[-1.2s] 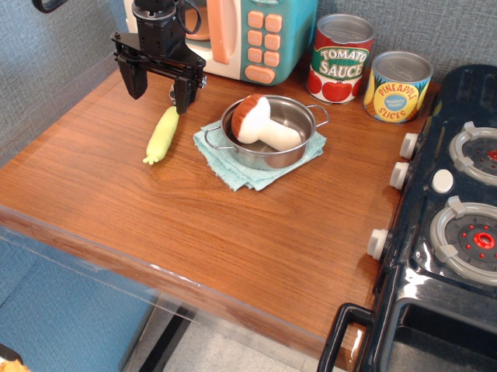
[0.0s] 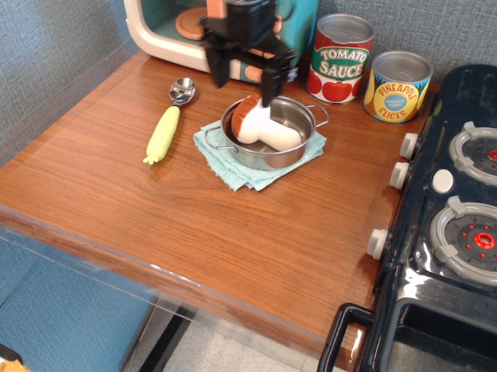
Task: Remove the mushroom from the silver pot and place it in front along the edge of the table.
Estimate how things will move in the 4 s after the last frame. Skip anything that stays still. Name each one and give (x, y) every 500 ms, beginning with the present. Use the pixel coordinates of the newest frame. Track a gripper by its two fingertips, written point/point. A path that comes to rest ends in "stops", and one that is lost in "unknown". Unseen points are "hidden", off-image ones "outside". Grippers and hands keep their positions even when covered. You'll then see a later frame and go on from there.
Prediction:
white toy mushroom with brown cap: (264, 125) (264, 125) (264, 128) (269, 120) (265, 157) (259, 207) (259, 243) (256, 240) (255, 239)
black robot gripper: (220, 86)/(266, 106) (239, 100)/(281, 122) (251, 110)/(277, 126) (254, 100)/(272, 111) (252, 132)/(271, 146) (250, 178)/(269, 196) (245, 191)/(274, 222) (239, 182)/(274, 218) (235, 177)/(273, 216)

